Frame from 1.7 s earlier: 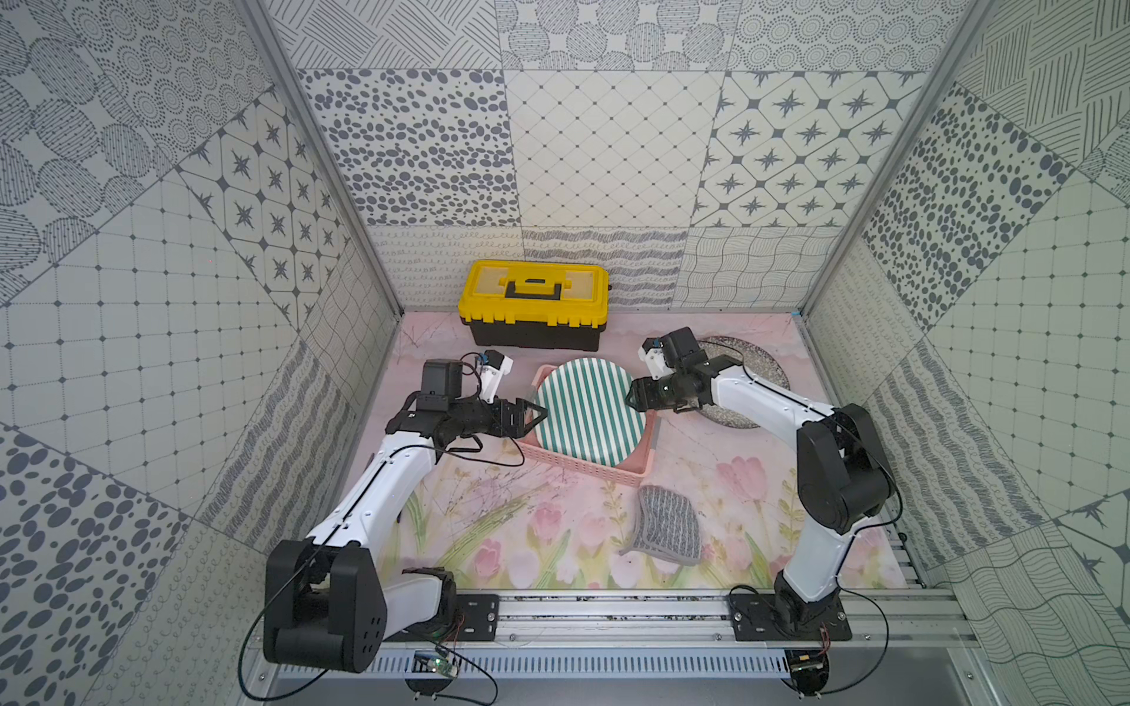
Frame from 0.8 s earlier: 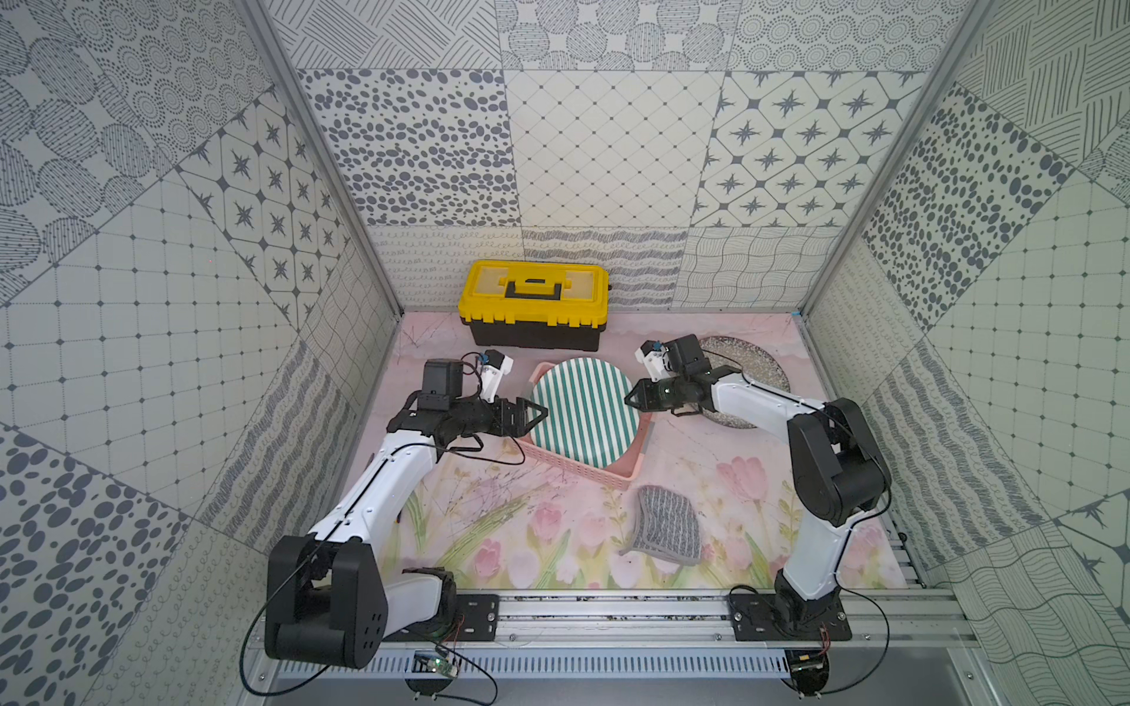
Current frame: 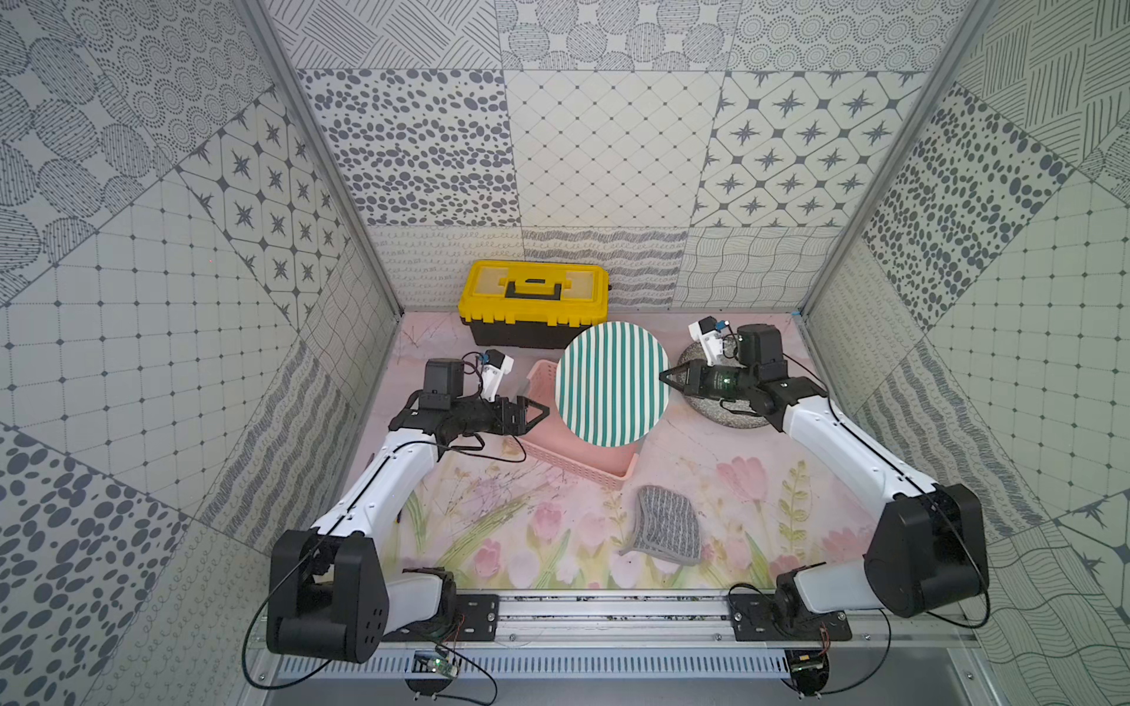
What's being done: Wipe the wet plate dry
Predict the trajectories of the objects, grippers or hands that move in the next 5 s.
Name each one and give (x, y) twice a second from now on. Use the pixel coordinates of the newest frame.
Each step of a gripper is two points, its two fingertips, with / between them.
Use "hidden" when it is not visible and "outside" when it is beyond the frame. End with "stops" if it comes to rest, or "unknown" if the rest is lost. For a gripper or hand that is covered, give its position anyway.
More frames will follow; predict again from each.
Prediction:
green and white striped plate: (613, 383) (605, 388) (600, 393) (611, 383) (591, 400) (588, 397) (584, 396) (581, 397) (583, 399) (592, 411) (595, 425)
grey striped cloth: (664, 524) (664, 524) (664, 524) (664, 524) (664, 524) (664, 524) (664, 525) (667, 517) (684, 461) (650, 392) (577, 391)
robot's left gripper: (517, 405)/(545, 409) (530, 403)/(551, 408) (538, 400)/(555, 404) (538, 397)/(556, 402) (548, 401)/(554, 402) (553, 400)/(553, 400) (547, 400)/(548, 400) (546, 401)/(547, 401) (546, 401)/(547, 401) (559, 413)/(560, 414) (559, 422)/(561, 423)
robot's right gripper: (659, 377)/(660, 378) (655, 388)/(656, 389) (657, 386)/(658, 387) (668, 379)/(668, 380) (649, 392)/(650, 393) (656, 404)/(668, 409) (657, 508)/(678, 507) (656, 516)/(658, 516) (692, 458)/(695, 458) (652, 374)/(655, 374) (576, 377)/(578, 376)

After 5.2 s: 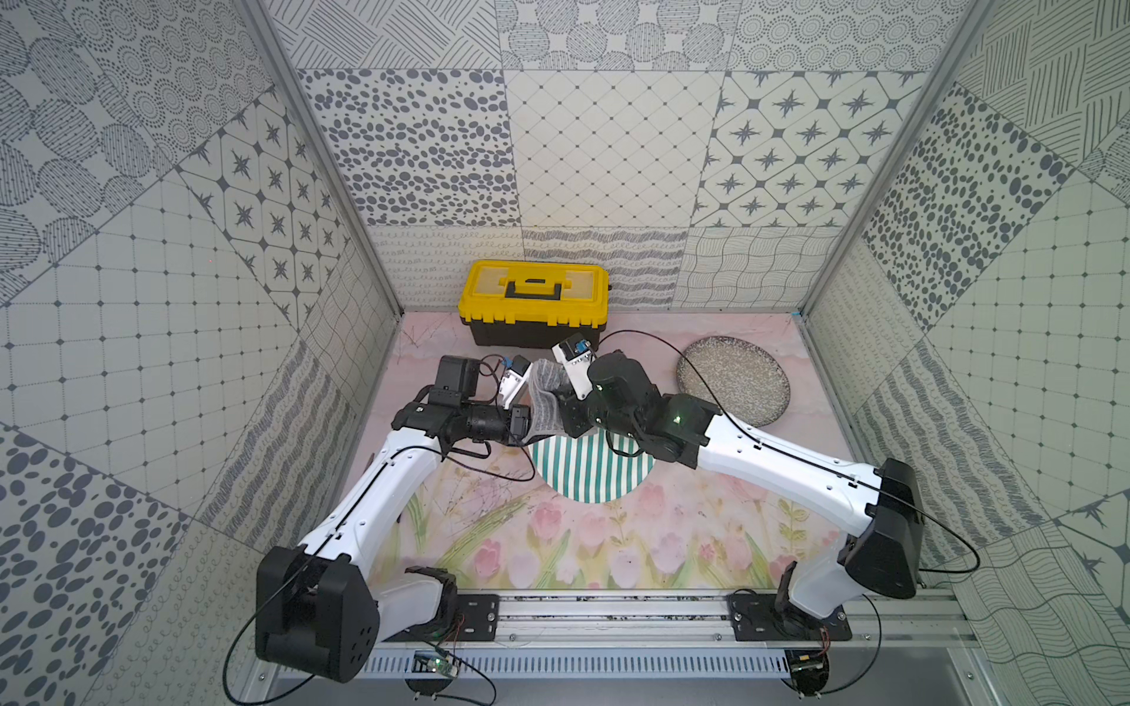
green and white striped plate: (595, 429) (594, 425) (592, 421) (589, 412) (588, 405) (588, 399) (589, 392) (598, 408) (609, 431) stops
grey striped cloth: (551, 399) (612, 395) (587, 416) (603, 417) (583, 430) (540, 450) (620, 432) (637, 381) (639, 321) (582, 335) (571, 347)
robot's left gripper: (560, 425)/(561, 425) (559, 422)/(560, 423) (557, 417)/(558, 418) (555, 411)/(556, 412) (555, 406)/(557, 407) (554, 398)/(555, 398) (555, 391)/(557, 392) (561, 402)/(562, 403) (572, 424)/(573, 425) stops
robot's right gripper: (552, 394)/(554, 393) (611, 387)/(613, 387) (612, 407)/(614, 406) (583, 413)/(585, 412) (631, 416)/(634, 415) (537, 442)/(540, 441) (612, 431)/(614, 431) (700, 374)/(702, 375) (664, 307)/(667, 308) (570, 343)/(573, 343) (577, 354)/(580, 353)

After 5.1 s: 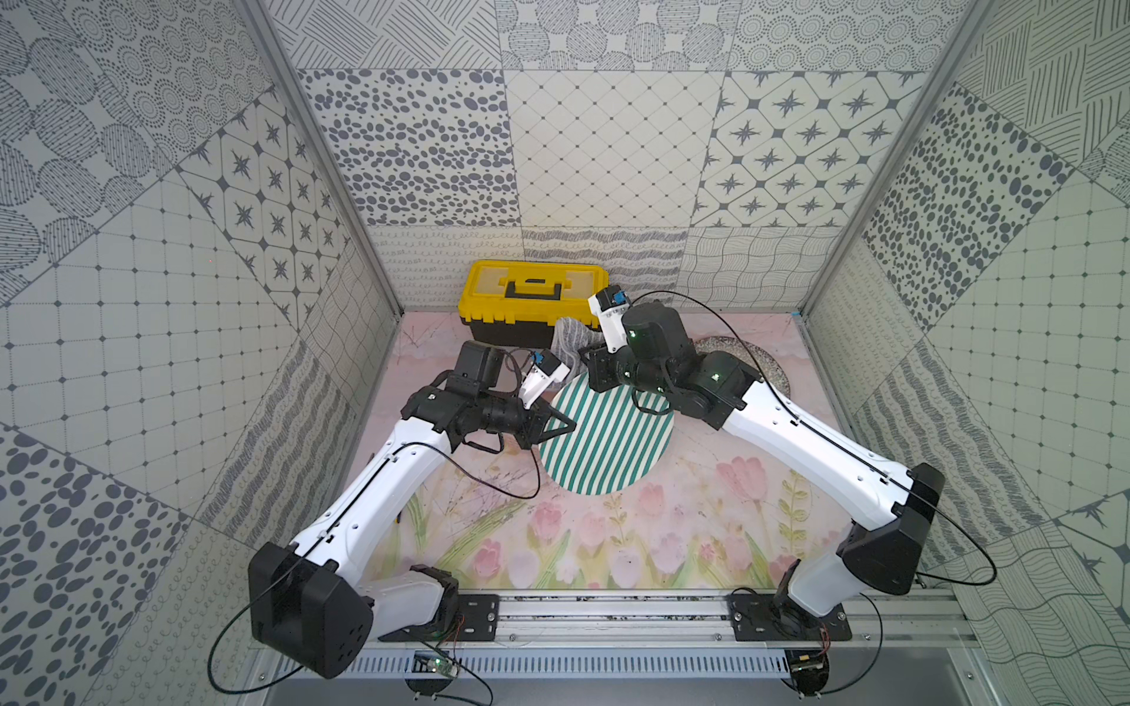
green and white striped plate: (606, 427) (604, 430) (606, 427) (608, 417) (606, 395) (606, 383) (606, 375) (606, 370) (605, 366) (604, 361) (604, 357)
grey striped cloth: (574, 348) (607, 345) (648, 357) (668, 377) (675, 406) (671, 421) (663, 429) (636, 438) (612, 444) (580, 435) (548, 419)
robot's left gripper: (572, 419)/(574, 420) (571, 420)/(573, 422) (572, 417)/(574, 419) (573, 410)/(574, 411) (567, 390)/(568, 391) (567, 380)/(568, 381) (567, 375)/(569, 375) (568, 370)/(569, 370) stops
robot's right gripper: (578, 355)/(581, 354) (614, 353)/(617, 353) (651, 365)/(654, 365) (670, 380)/(673, 380) (672, 395)/(674, 395) (670, 409)/(672, 409) (660, 421)/(663, 420) (647, 429)/(649, 428) (615, 444)/(618, 442) (581, 434)/(583, 433) (551, 410)/(554, 408)

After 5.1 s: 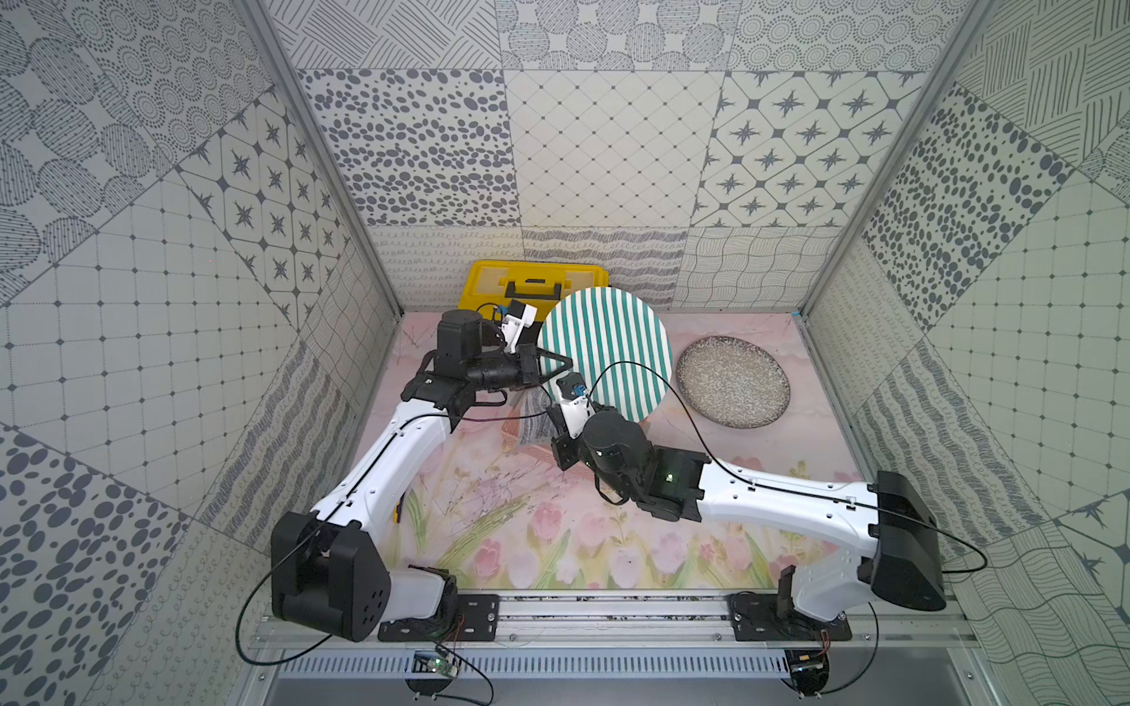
green and white striped plate: (604, 357) (599, 360) (591, 362) (591, 365) (595, 372) (646, 366) (696, 360) (735, 373) stops
grey striped cloth: (544, 417) (576, 422) (643, 452) (672, 498) stops
robot's left gripper: (567, 362)/(568, 362) (563, 365)/(565, 365) (557, 366)/(558, 366) (556, 367)/(557, 366) (558, 374)/(559, 374) (574, 395)/(575, 395) (558, 380)/(577, 390) (520, 378)/(551, 388) (511, 386)/(544, 396) stops
robot's right gripper: (548, 407)/(551, 405) (570, 414)/(573, 412) (667, 443)/(670, 443) (668, 485)/(696, 489) (668, 426)/(690, 432) (661, 413)/(664, 414) (711, 378)/(711, 380) (764, 393)/(765, 396) (765, 391)/(766, 397) (758, 399)/(762, 418) (766, 400)/(776, 426)

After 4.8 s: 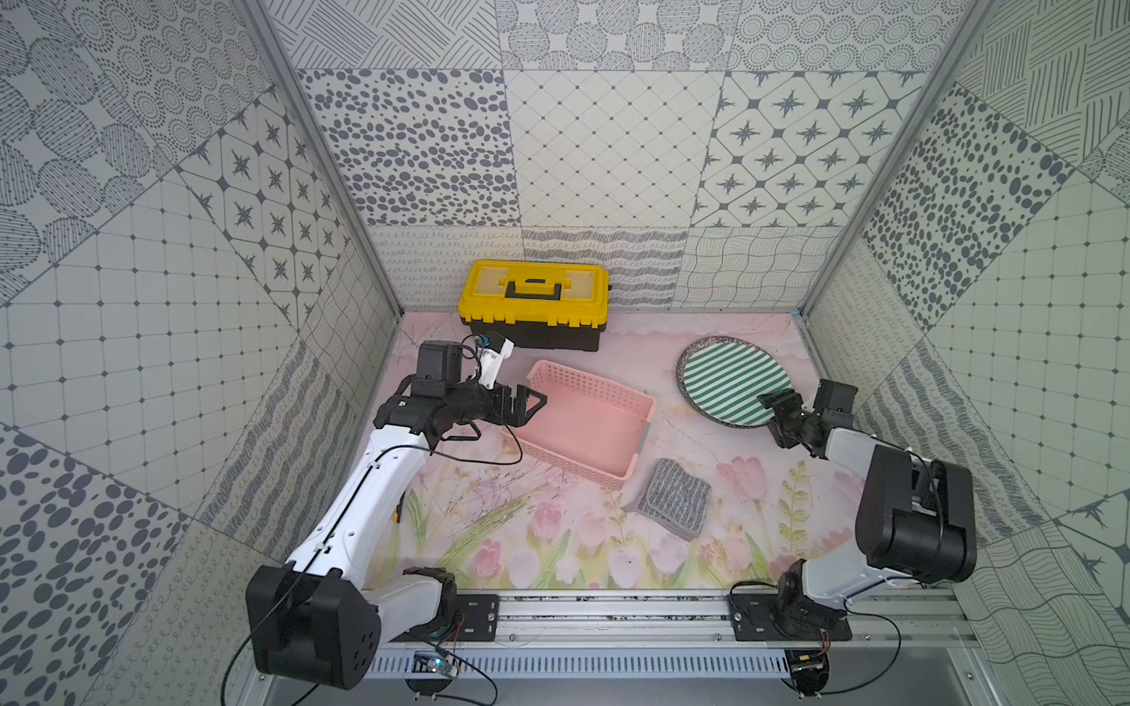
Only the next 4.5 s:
pink plastic basket: (579, 422) (579, 422) (569, 436) (573, 442) (581, 440) (583, 439) (600, 447) stops
grey striped cloth: (671, 498) (671, 498) (671, 498) (671, 498) (671, 498) (671, 498) (690, 499) stops
robot's left gripper: (508, 387)/(542, 397) (491, 395)/(529, 405) (487, 427)/(524, 436) (480, 417)/(517, 423) (478, 394)/(517, 402) (476, 375)/(508, 384) (486, 418)/(521, 436) (482, 420)/(519, 434) (478, 425)/(515, 432) (471, 414)/(510, 417)
robot's right gripper: (760, 397)/(768, 422) (769, 393)/(784, 417) (750, 392)/(787, 408) (732, 408)/(775, 414) (738, 390)/(782, 398) (734, 399)/(774, 411) (734, 403)/(775, 415) (736, 408)/(778, 418) (732, 407)/(774, 413) (723, 408)/(762, 410)

